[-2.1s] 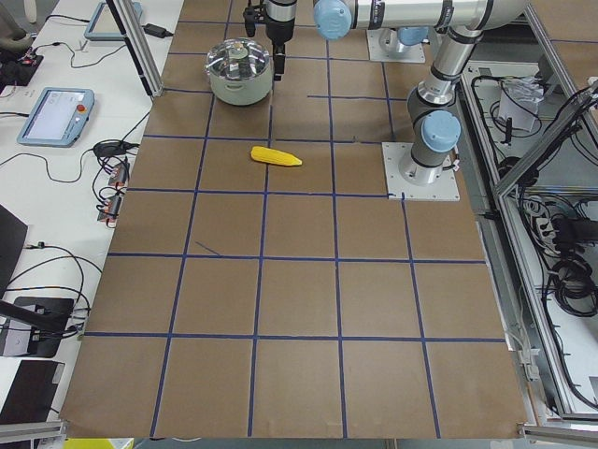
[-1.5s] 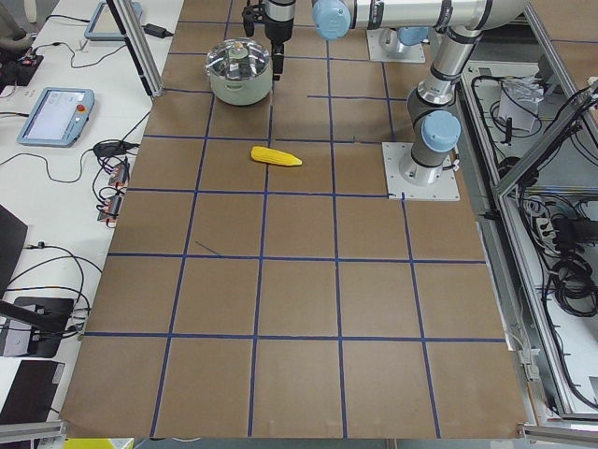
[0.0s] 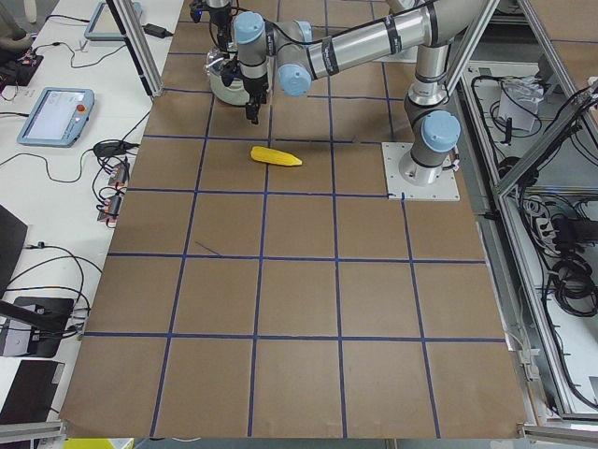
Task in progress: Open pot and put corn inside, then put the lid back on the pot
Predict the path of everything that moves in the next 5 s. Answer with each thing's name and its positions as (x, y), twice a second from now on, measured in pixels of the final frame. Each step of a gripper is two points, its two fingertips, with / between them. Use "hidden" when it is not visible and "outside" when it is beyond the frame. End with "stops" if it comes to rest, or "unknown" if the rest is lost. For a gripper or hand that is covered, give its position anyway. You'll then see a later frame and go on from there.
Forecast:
yellow corn cob: (275, 156) (275, 156) (275, 156) (275, 156) (275, 156) (274, 155) (270, 143) (253, 93) (241, 54) (240, 44) (241, 51)
right gripper: (255, 123)/(250, 118) (261, 143)/(257, 137) (264, 156)/(261, 150) (264, 160)/(262, 152) (265, 162)/(264, 154) (265, 160)/(265, 152) (261, 146)/(261, 139) (245, 97)/(244, 90) (233, 58)/(232, 51) (233, 47)/(232, 41) (233, 54)/(232, 48)

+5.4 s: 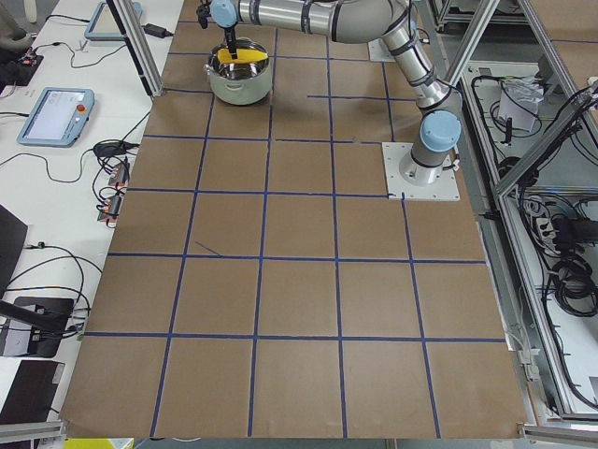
yellow corn cob: (241, 56) (238, 71) stops
glass pot lid: hidden hidden hidden hidden (236, 16) (236, 24) (236, 37) (235, 51) (237, 56) stops
left gripper: outside outside outside outside (237, 11)/(236, 7) (237, 19)/(236, 15) (236, 33)/(235, 28) (235, 46)/(234, 41) (236, 51)/(235, 47) stops
right gripper: (234, 59)/(233, 52) (231, 65)/(230, 58) (238, 62)/(239, 54) (258, 67)/(257, 59) (271, 72)/(269, 65) (275, 75)/(273, 68) (275, 78)/(273, 70) (275, 80)/(274, 73) stops

